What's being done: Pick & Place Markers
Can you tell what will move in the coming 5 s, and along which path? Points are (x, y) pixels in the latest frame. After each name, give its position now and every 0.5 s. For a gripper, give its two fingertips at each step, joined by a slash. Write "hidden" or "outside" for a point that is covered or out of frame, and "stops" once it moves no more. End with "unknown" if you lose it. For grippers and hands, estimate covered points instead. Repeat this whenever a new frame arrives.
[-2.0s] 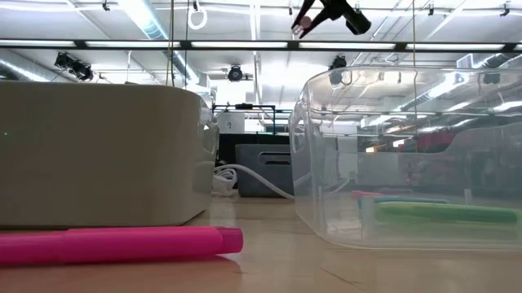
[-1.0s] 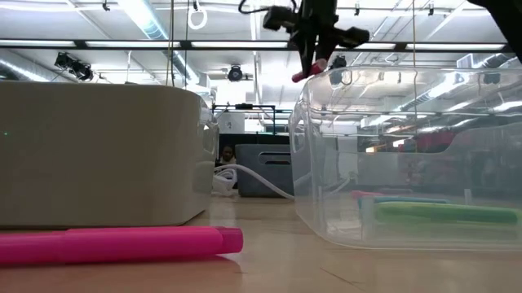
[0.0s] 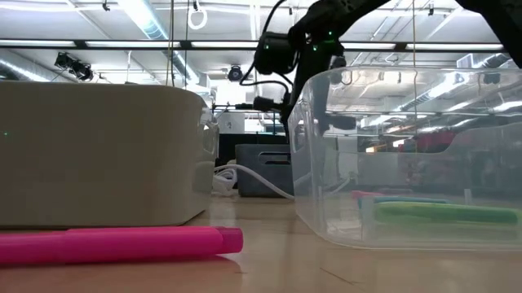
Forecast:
robot's right gripper: (291, 158)/(297, 159) (291, 171)/(297, 173) (282, 169)/(294, 172) (269, 156)/(280, 160) (279, 120)/(284, 126) (320, 101)/(317, 106) (323, 76)/(318, 83) (367, 94)/(361, 96) (384, 109)/(378, 109) (378, 127)/(375, 125) (386, 163)/(383, 162)

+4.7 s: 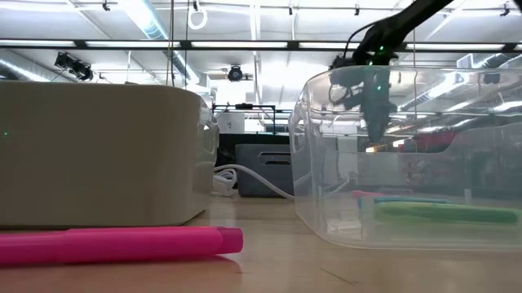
robot's right gripper: (376, 141)/(373, 140) (398, 170)/(393, 169) (419, 186)/(409, 185) (411, 191)/(401, 190) (411, 193)/(404, 192) (417, 190)/(416, 190) (422, 164)/(422, 164) (441, 129)/(441, 129) (445, 122)/(445, 122) (447, 121)/(445, 121) (468, 104)/(464, 113)

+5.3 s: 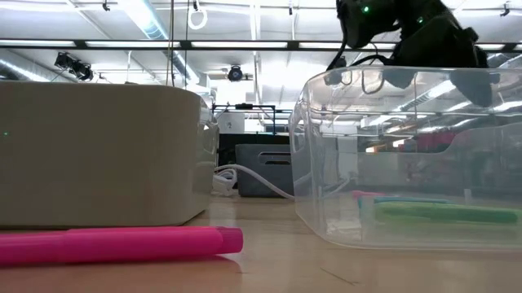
robot's right gripper: (484, 101)/(491, 103) (496, 100)/outside outside outside outside outside outside outside outside outside outside

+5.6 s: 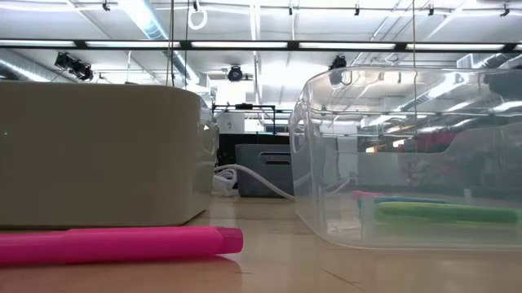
clear plastic bin: (418, 158) (418, 158) (418, 158) (420, 146) (421, 128) (411, 164) stops
green marker: (449, 214) (449, 214) (449, 214) (443, 201) (428, 177) (437, 206) (437, 206) (436, 205) (436, 205) stops

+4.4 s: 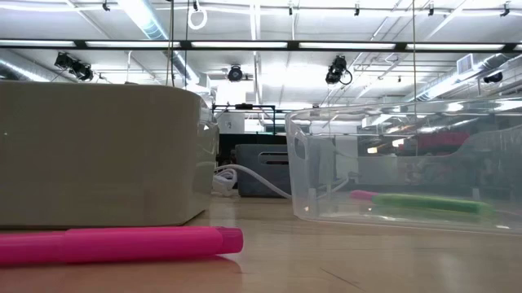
purple marker: hidden hidden hidden (512, 67) (447, 77) (395, 110) (394, 153) (405, 175) (414, 208) stops
robot's right gripper: outside outside outside outside (415, 72)/(414, 76) (400, 104)/(400, 108) (401, 164)/(401, 166) (417, 152)/(413, 166) (409, 141)/(403, 165) (459, 104)/(439, 132) (428, 100)/(408, 118)

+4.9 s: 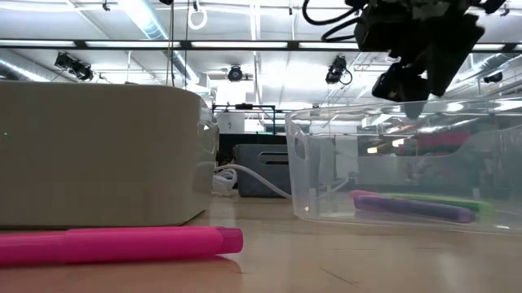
pink marker: (367, 195) (367, 195) (367, 195) (367, 195) (367, 195) (367, 195) (366, 195) (368, 189) (384, 162) (394, 138) (391, 123)
robot's right gripper: (436, 95)/(415, 116) (413, 108)/(403, 124) (382, 118)/(400, 129) (367, 139)/(389, 145) (355, 151)/(375, 156) (355, 183)/(376, 185) (359, 197)/(375, 198) (366, 196)/(368, 196) (380, 160)/(382, 160) (400, 146)/(402, 146) (386, 94)/(387, 95)

